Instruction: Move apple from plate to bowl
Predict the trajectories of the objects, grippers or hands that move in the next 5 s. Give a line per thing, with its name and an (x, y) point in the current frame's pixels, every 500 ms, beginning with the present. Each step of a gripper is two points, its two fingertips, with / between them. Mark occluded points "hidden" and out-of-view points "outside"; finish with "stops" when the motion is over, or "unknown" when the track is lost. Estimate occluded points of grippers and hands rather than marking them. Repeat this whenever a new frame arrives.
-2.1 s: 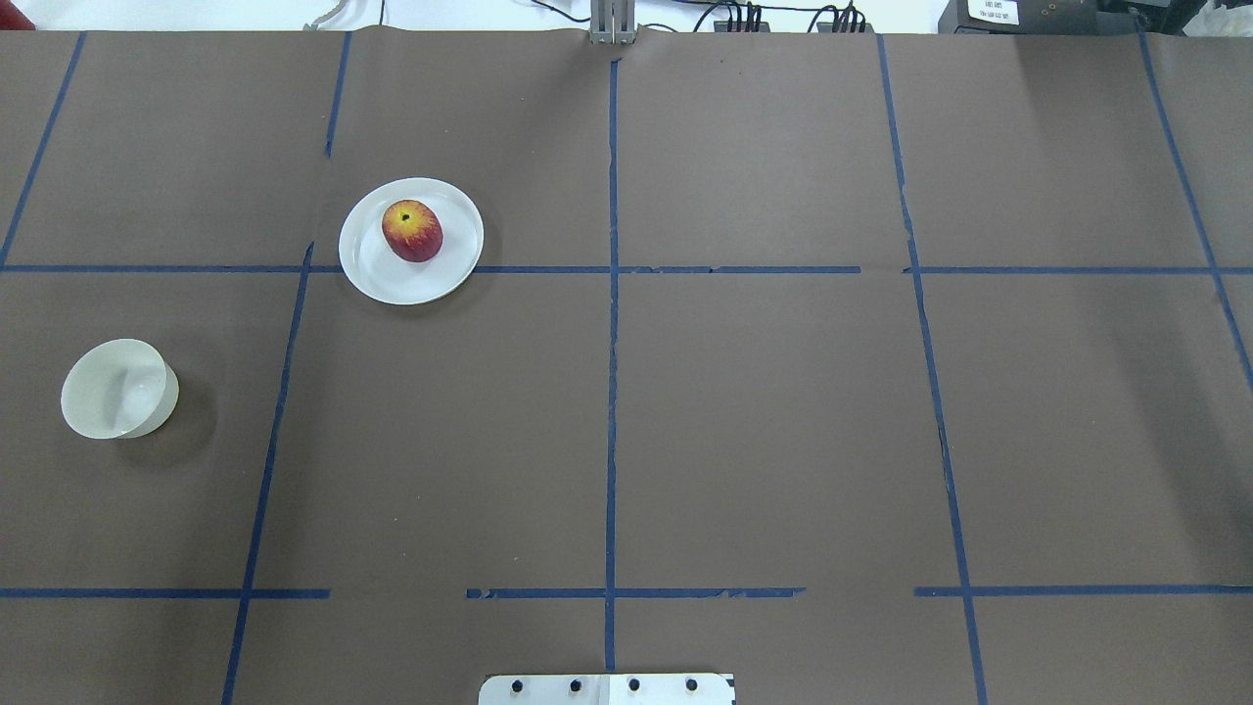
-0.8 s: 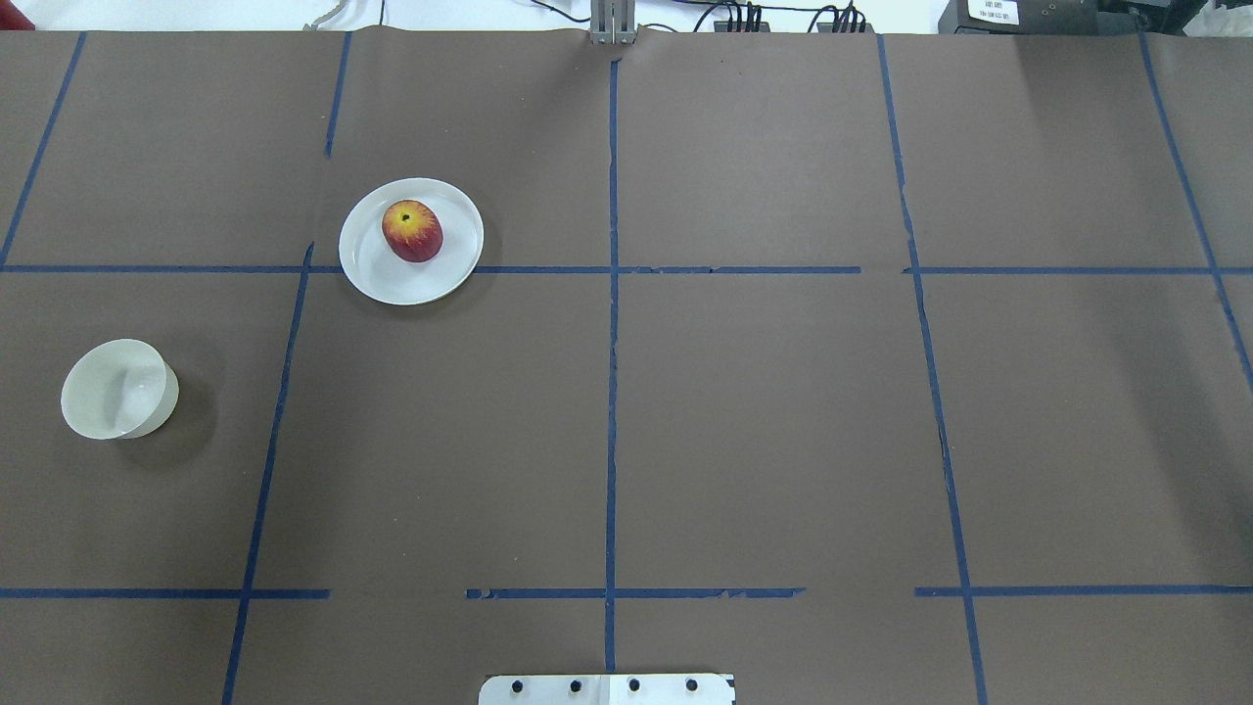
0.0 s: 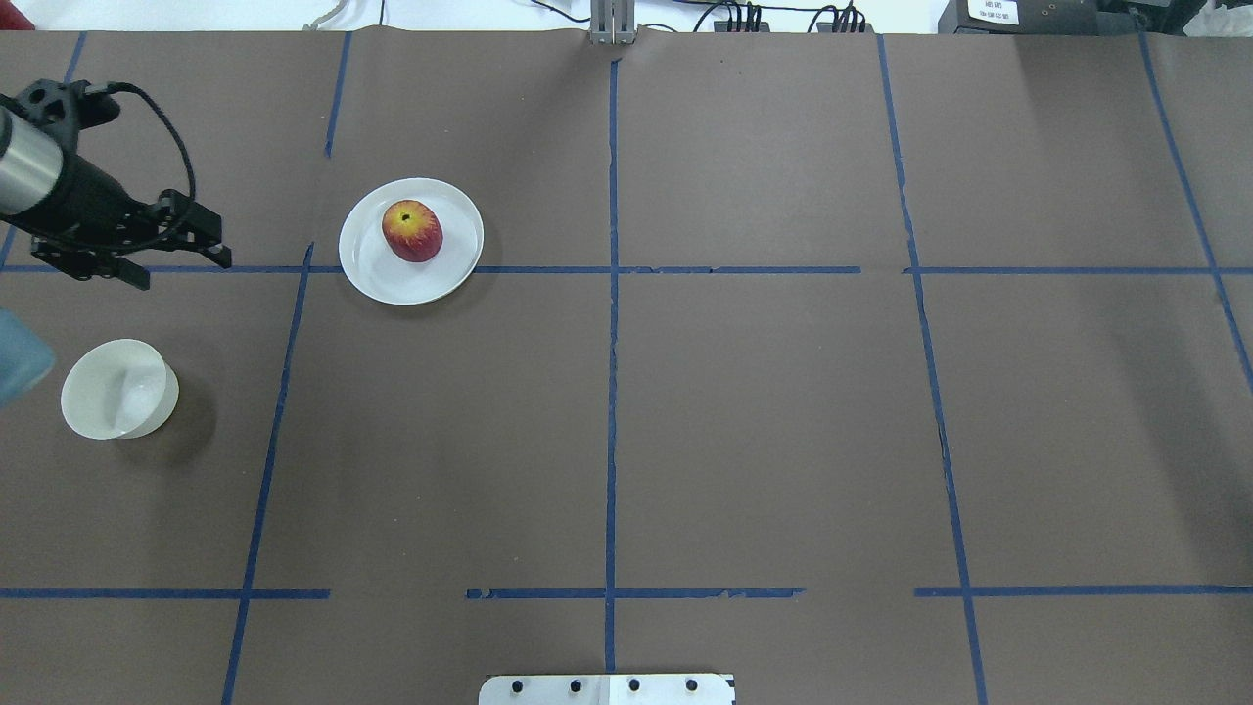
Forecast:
red apple: (411, 231) (411, 231) (411, 231) (411, 231) (411, 231) (411, 231) (352, 235) (191, 301) (139, 333) (111, 357) (96, 375)
robot's left gripper: (154, 282)/(230, 263) (306, 269)/(376, 248) (354, 245)/(422, 225) (375, 232)/(441, 214) (381, 241)/(445, 224) (388, 241)/(440, 228) (336, 238)/(389, 225) (168, 299)/(229, 294) (67, 358)/(130, 356) (63, 375)/(123, 369) (73, 374)/(132, 368)

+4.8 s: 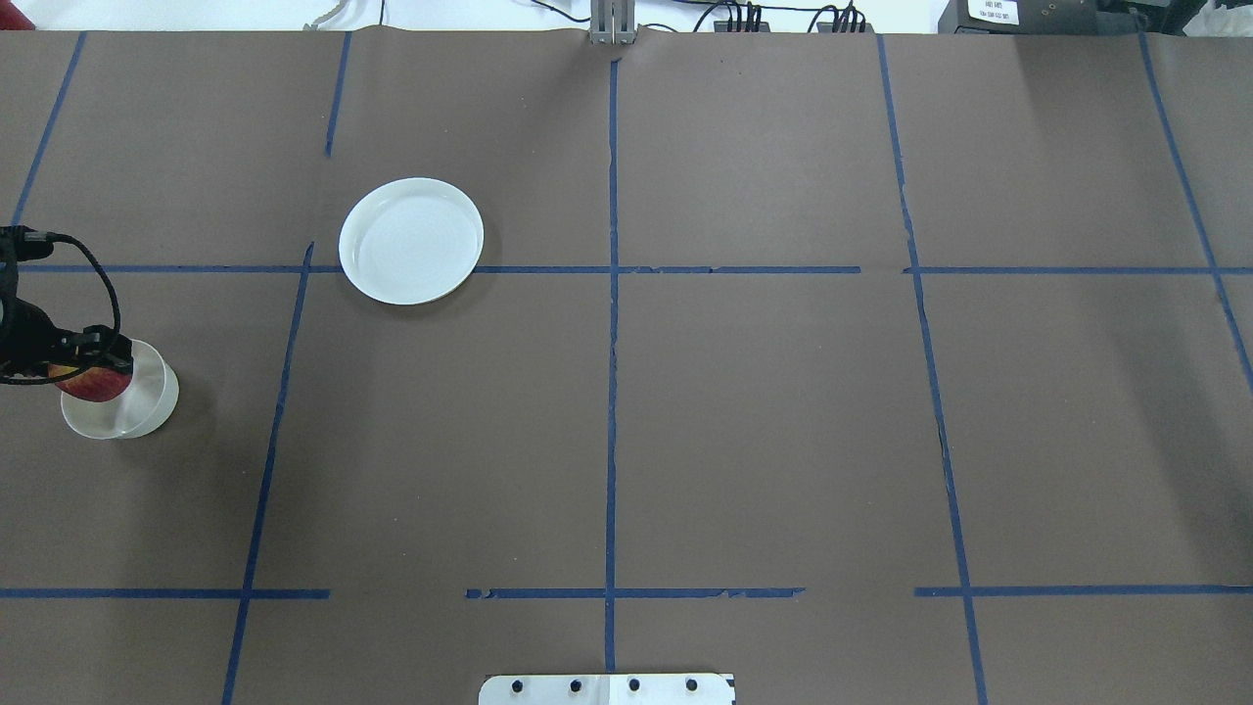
red apple: (92, 372) (103, 380) (114, 388) (125, 395) stops
robot's left gripper: (70, 373)/(129, 368) (82, 380)/(140, 374) (89, 385)/(146, 379) (93, 387)/(157, 379) (85, 383)/(161, 374) outside/(12, 322) outside outside outside outside outside

